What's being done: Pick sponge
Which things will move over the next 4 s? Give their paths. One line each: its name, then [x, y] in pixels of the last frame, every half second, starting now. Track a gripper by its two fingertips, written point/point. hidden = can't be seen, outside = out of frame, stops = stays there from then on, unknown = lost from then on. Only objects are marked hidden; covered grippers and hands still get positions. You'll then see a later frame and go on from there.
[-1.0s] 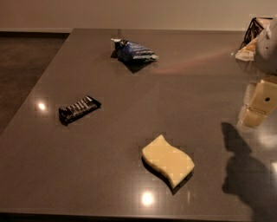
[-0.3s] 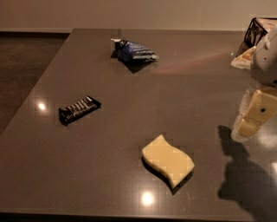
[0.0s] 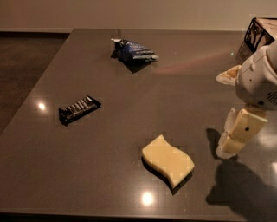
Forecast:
yellow sponge: [168, 161] [168, 161] [168, 161] [168, 161] [167, 160] [169, 154] [176, 143] [193, 118] [210, 93]
robot gripper: [217, 79]/[221, 155] [197, 96]/[205, 172] [183, 110]/[193, 188] [172, 121]/[185, 200] [167, 131]/[177, 193] [168, 136]/[172, 178] [176, 127]/[178, 161] [195, 103]/[195, 137] [214, 78]/[212, 113]

